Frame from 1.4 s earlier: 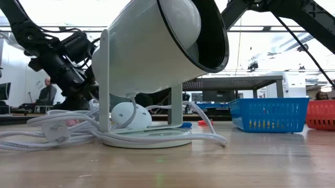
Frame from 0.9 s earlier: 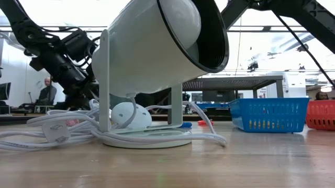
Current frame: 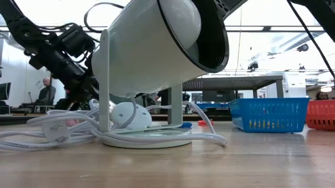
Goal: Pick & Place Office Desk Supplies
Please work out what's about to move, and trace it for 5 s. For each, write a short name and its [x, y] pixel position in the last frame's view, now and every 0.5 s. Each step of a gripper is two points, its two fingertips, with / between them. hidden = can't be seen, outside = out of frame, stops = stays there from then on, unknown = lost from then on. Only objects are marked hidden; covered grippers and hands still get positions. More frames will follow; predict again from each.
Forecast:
robot's left gripper: [105, 108]/[107, 105] [113, 83]/[114, 80] [115, 62]/[115, 59] [119, 38]/[119, 36] [129, 24]/[128, 21] [159, 27]/[158, 25] [180, 22]/[179, 19] [187, 20]/[186, 18] [186, 22]/[186, 20] stops
robot's right gripper: [133, 94]/[133, 94] [133, 81]/[133, 81] [148, 51]/[148, 51] [208, 51]/[208, 51] [223, 25]/[223, 25] [224, 4]/[224, 5] outside [235, 0]/[235, 0] outside [232, 1]/[231, 8] outside/[226, 2]

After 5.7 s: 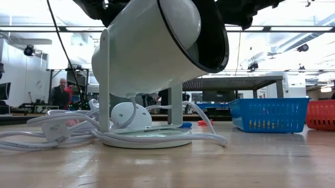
yellow crayon box: hidden hidden hidden hidden hidden hidden [227, 11] [298, 38] [325, 54] hidden hidden
robot's left gripper: [186, 22]/[186, 20] [186, 21]/[186, 20] [186, 21]/[186, 19] [186, 23]/[185, 21] [187, 24]/[185, 17] [188, 26]/[183, 14] [187, 29]/[182, 17] stops
robot's right gripper: [207, 13]/[209, 21] [207, 11]/[207, 17] [207, 14]/[207, 15] [207, 14]/[207, 15] [207, 14]/[207, 15] [208, 12]/[209, 12] [234, 3]/[234, 3] [296, 24]/[297, 24] [326, 31]/[327, 31] outside outside

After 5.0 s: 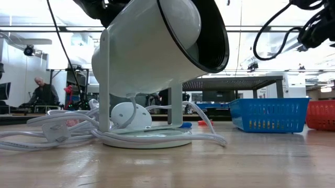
yellow crayon box: hidden hidden [333, 81] [323, 95] stops
robot's left gripper: [187, 30]/[182, 19] [187, 30]/[182, 19] [187, 30]/[182, 19] [187, 30]/[182, 19] [187, 30]/[182, 19] [174, 25]/[167, 13] [146, 17]/[140, 4] [131, 34]/[129, 29] [124, 48]/[127, 46] [130, 55]/[128, 51] [139, 71]/[138, 67]
robot's right gripper: outside outside outside [314, 77]/[322, 77] [301, 56]/[306, 58] [252, 23]/[255, 26] [242, 22]/[244, 24] [239, 20]/[240, 21] stops

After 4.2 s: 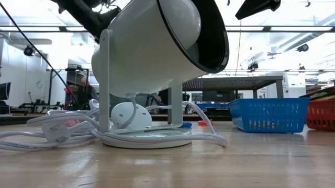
robot's left gripper: [124, 55]/[126, 54] [128, 57]/[128, 54] [138, 88]/[138, 86] [134, 99]/[133, 95] [128, 108]/[126, 105] [132, 122]/[131, 120] [133, 123]/[131, 121] stops
robot's right gripper: [237, 18]/[238, 19] [237, 19]/[238, 20] [237, 20]/[238, 20] [240, 29]/[240, 29] [237, 22]/[238, 22] [234, 20]/[236, 19] stops

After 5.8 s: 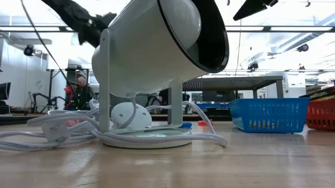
robot's left gripper: [141, 74]/[141, 74] [126, 3]/[124, 2] outside outside outside outside outside outside stops
robot's right gripper: [234, 20]/[235, 20] [233, 21]/[233, 21] outside outside outside outside [174, 13]/[173, 12] [174, 4]/[169, 5] outside outside [170, 1]/[170, 1]

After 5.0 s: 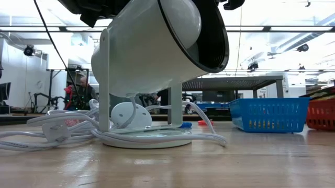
red tape roll: hidden hidden hidden hidden hidden hidden hidden [224, 13] [294, 13] hidden hidden
robot's left gripper: outside outside [160, 0]/outside [164, 1]/outside [164, 3]/outside [162, 20]/[155, 16] [146, 38]/[139, 32] [136, 49]/[130, 43] [137, 45]/[128, 41] [148, 29]/[140, 27] [153, 22]/[147, 22]
robot's right gripper: [170, 1]/[170, 1] [171, 2]/[170, 2] [171, 2]/[170, 2] [171, 2]/[170, 2] [172, 4]/[171, 4] [173, 6]/[172, 6] [191, 19]/[191, 19] [217, 10]/[217, 12] [297, 13]/[298, 15] outside outside

